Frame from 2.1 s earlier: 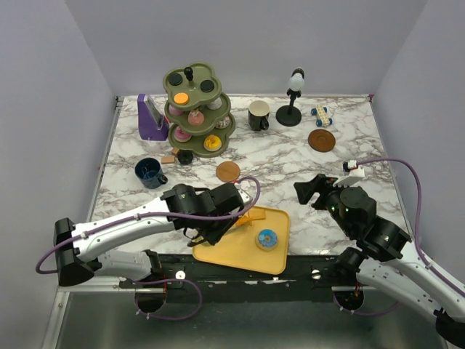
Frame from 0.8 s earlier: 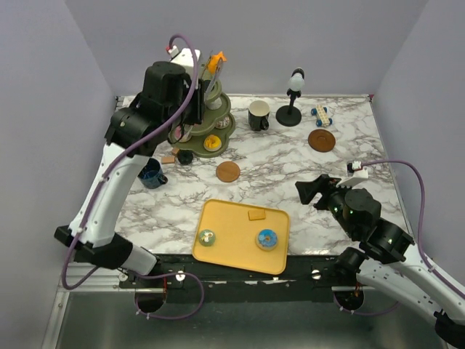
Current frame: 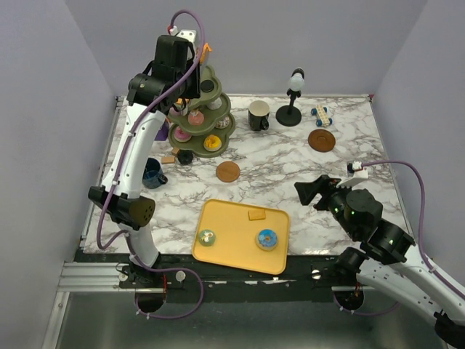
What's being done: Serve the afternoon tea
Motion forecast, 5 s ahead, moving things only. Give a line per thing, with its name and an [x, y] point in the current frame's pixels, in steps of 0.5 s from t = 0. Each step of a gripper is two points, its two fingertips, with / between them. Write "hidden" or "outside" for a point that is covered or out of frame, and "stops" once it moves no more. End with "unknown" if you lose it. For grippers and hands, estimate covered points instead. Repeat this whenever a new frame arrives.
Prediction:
orange fish-shaped pastry: [204, 52] [208, 61] [207, 66] [205, 66] [203, 67] [202, 71] hidden hidden hidden hidden [201, 71]
metal tongs: [193, 79] [198, 86] [199, 89] [199, 89] [198, 89] [195, 79] [201, 84] [204, 85] [206, 87] [204, 89] [197, 90]
robot's left gripper: [188, 86]/[196, 87] [192, 91]/[200, 92] [192, 93]/[200, 94] [191, 94]/[199, 95] [188, 94]/[202, 95] [184, 86]/[200, 87] [191, 90]/[207, 92] [204, 86]/[218, 88] [204, 91]/[216, 91] [198, 96]/[210, 95] [192, 99]/[204, 98]

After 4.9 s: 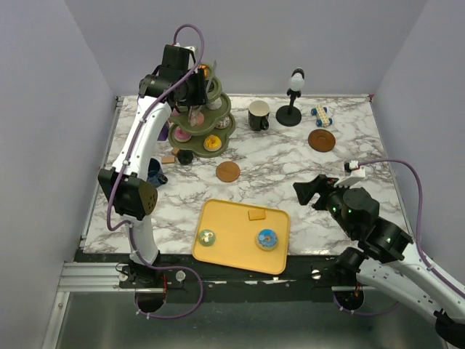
metal tongs: [199, 92] [190, 84] [183, 120] [184, 179] [183, 189] stops
robot's left gripper: [194, 101]/[206, 100] [185, 91]/[198, 90] [178, 134]/[192, 135] [178, 189]/[190, 190] [178, 196]/[189, 197] [174, 196]/[185, 196] [177, 197]/[188, 196] stops
robot's right gripper: [295, 183]/[314, 184] [295, 183]/[314, 184] [295, 183]/[314, 184] [288, 184]/[307, 185] [258, 179]/[277, 181] [222, 125]/[241, 121] [197, 105]/[215, 96] [191, 77]/[208, 67] [185, 82]/[200, 71] [195, 85]/[210, 76] [235, 62]/[247, 63]

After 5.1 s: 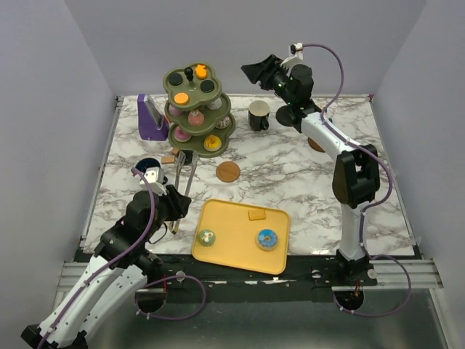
orange fish-shaped pastry: [201, 71] [201, 71] [201, 71] [201, 71] [203, 72] [206, 73] [207, 76] [208, 81] [210, 84] [209, 82] [206, 80]
robot's right gripper: [240, 69]/[250, 72] [225, 83]/[231, 89] [227, 91]/[234, 97] [227, 104]/[232, 109] [227, 106]/[230, 110] [227, 112]/[229, 114] [227, 117]/[229, 119] [227, 124]/[229, 126] [227, 129]/[229, 131] [227, 127]/[229, 129] [222, 120]/[228, 126]

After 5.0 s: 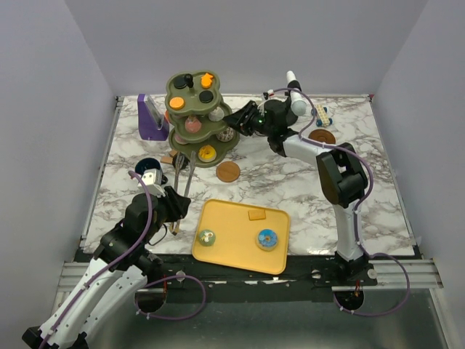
metal tongs: [182, 191] [182, 191] [182, 191] [182, 191] [182, 191] [181, 191] [177, 192] [175, 193] [169, 193] [167, 192] [189, 190]
robot's left gripper: [179, 199]/[189, 198] [179, 199]/[189, 198] [179, 199]/[189, 198] [179, 199]/[189, 198] [179, 199]/[189, 198] [178, 198]/[189, 197] [176, 199]/[186, 198] [173, 202]/[183, 200] [168, 201]/[178, 198] [165, 199]/[175, 197] [187, 199]/[196, 197]
robot's right gripper: [223, 120]/[227, 126] [222, 120]/[231, 130] [228, 117]/[238, 128] [232, 112]/[244, 122] [237, 109]/[251, 118] [245, 124]/[258, 131] [243, 150]/[252, 157] [232, 155]/[240, 160] [224, 149]/[235, 153] [228, 163]/[240, 166] [247, 181]/[261, 182]

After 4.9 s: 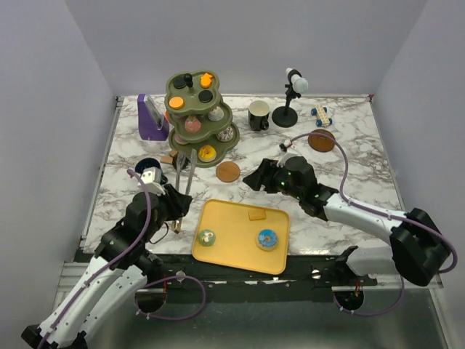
metal tongs: [183, 190] [227, 190] [254, 177] [271, 177] [278, 178] stops
robot's left gripper: [181, 198]/[191, 196] [222, 198]/[232, 199] [257, 186]/[268, 186] [267, 182]/[284, 181] [266, 179]/[288, 179] [216, 172]/[239, 165] [194, 201]/[213, 194] [192, 204]/[211, 197] stops
robot's right gripper: [244, 179]/[258, 180] [271, 171]/[287, 174] [289, 170]/[308, 176] [295, 172]/[314, 179] [298, 173]/[318, 180] [283, 172]/[307, 178] [261, 175]/[285, 178] [265, 185]/[288, 187] [267, 189]/[290, 191] [268, 180]/[290, 183] [272, 181]/[287, 182]

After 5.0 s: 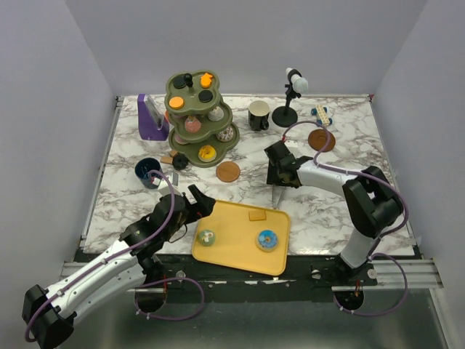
metal tongs: [280, 177] [285, 162] [286, 186] [288, 210] [287, 230] [286, 242] [286, 244] [281, 239] [261, 213] [246, 172] [241, 156]
blue frosted donut: [267, 240] [267, 240] [267, 240] [267, 240] [267, 240] [267, 240] [268, 240] [262, 231] [243, 196] [234, 153] [233, 137]
robot's left gripper: [194, 205]/[213, 199] [194, 205]/[214, 199] [192, 204]/[211, 198] [189, 205]/[209, 198] [184, 205]/[203, 198] [183, 206]/[203, 199] [183, 206]/[203, 199] [183, 206]/[202, 199] [175, 205]/[193, 197] [168, 206]/[186, 198] [164, 208]/[182, 200]
robot's right gripper: [272, 181]/[287, 182] [277, 166]/[292, 168] [279, 175]/[293, 175] [283, 221]/[296, 216] [281, 245]/[295, 236] [283, 248]/[299, 238] [284, 256]/[300, 245] [283, 254]/[295, 246] [256, 219]/[268, 213] [242, 176]/[252, 173] [237, 159]/[247, 158]

